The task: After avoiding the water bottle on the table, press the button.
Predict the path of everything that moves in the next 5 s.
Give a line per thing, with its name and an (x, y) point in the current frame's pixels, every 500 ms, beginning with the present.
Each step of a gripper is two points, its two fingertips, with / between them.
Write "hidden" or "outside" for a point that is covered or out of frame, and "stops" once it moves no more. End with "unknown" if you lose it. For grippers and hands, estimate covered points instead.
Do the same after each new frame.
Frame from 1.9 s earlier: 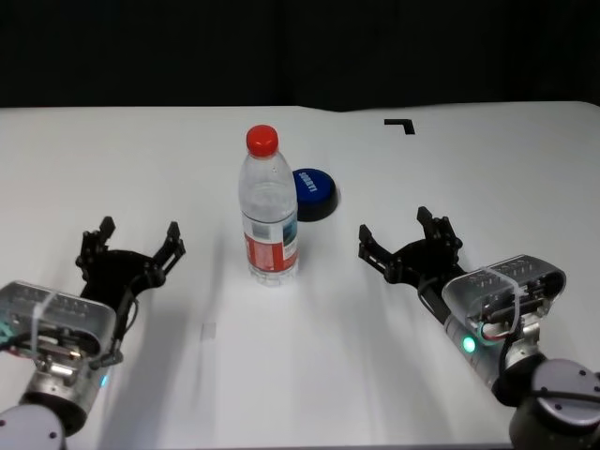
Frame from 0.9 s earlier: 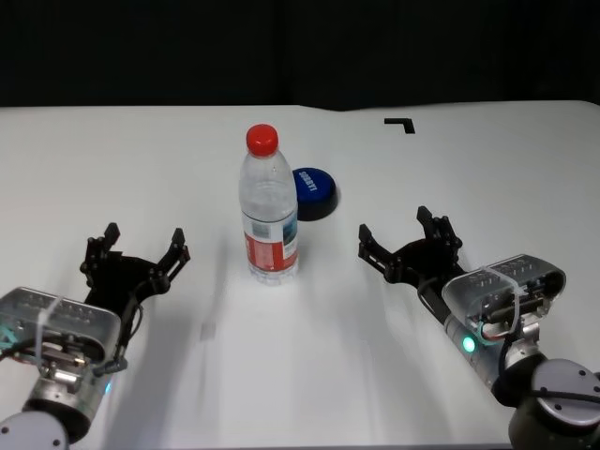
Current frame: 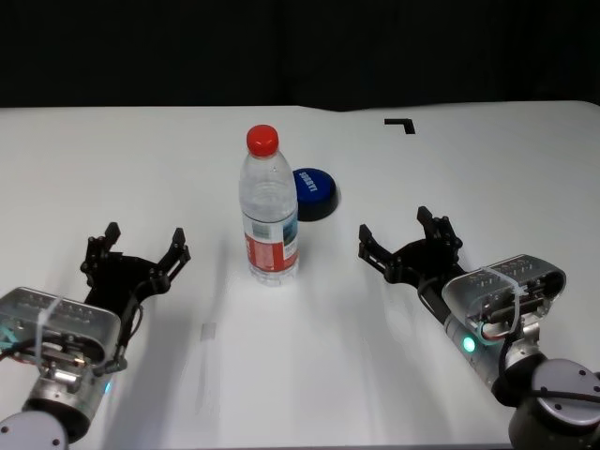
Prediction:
robot's right gripper: (363, 218)/(420, 202) (363, 214)/(420, 198) (363, 204)/(420, 187) (366, 192)/(423, 174) (367, 181)/(424, 162) (366, 172)/(422, 153) (365, 167)/(419, 148) (362, 165)/(415, 147) (360, 161)/(412, 144) (356, 156)/(408, 139) (353, 153)/(404, 135)

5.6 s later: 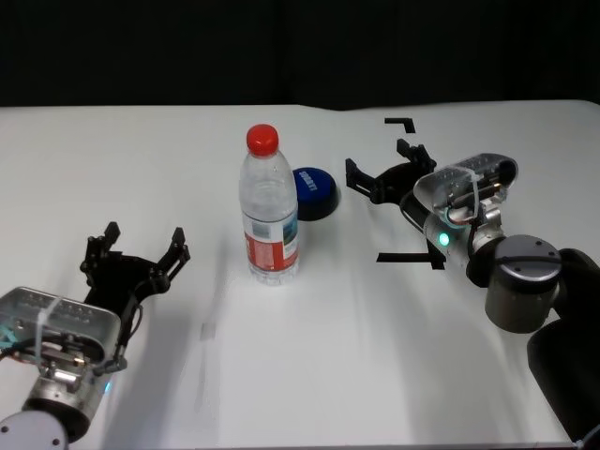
robot's right gripper: (349, 153)/(399, 136) (347, 155)/(395, 138) (341, 154)/(389, 137) (333, 151)/(380, 133) (325, 149)/(371, 130) (318, 149)/(363, 130) (313, 152)/(358, 133) (311, 158)/(355, 139) (311, 164)/(354, 146) (311, 169)/(354, 150) (311, 171)/(354, 153)

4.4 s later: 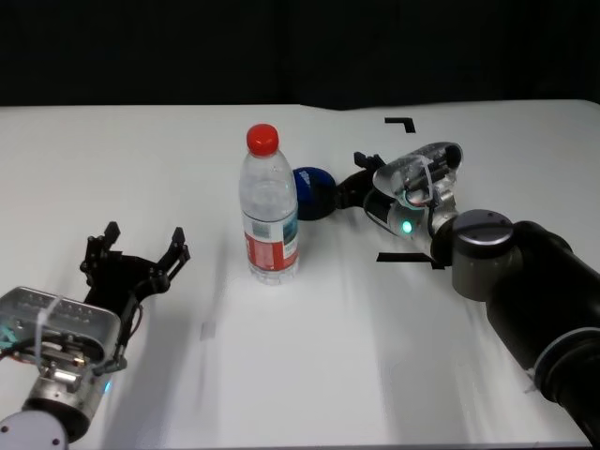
robot's right gripper: (311, 168)/(354, 149) (311, 171)/(354, 153) (311, 173)/(354, 154) (312, 173)/(354, 154) (314, 160)/(358, 141) (321, 145)/(367, 126) (330, 143)/(379, 124) (334, 146)/(385, 126) (337, 149)/(389, 130) (344, 157)/(397, 138) (351, 167)/(406, 149)

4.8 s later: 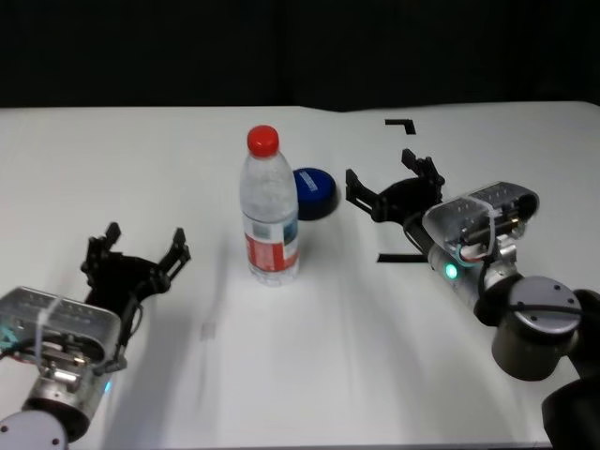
robot's right gripper: (349, 163)/(403, 145) (354, 173)/(409, 156) (354, 184)/(410, 166) (351, 198)/(406, 179) (345, 210)/(400, 190) (340, 220)/(395, 199) stops

